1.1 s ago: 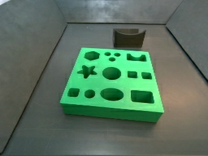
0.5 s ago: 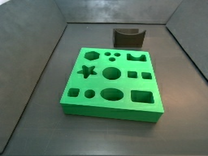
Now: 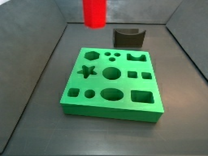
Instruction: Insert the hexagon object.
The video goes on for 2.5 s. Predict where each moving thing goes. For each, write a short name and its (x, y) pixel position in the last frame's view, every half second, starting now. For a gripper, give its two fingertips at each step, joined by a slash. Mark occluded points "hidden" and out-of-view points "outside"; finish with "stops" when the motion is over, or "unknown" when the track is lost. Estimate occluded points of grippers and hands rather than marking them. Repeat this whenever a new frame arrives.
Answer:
red hexagonal peg: (95, 5) (92, 24) (93, 33) (95, 41) stops
robot gripper: outside (81, 20)/(102, 23) (83, 29)/(103, 32) (85, 38)/(104, 41) stops

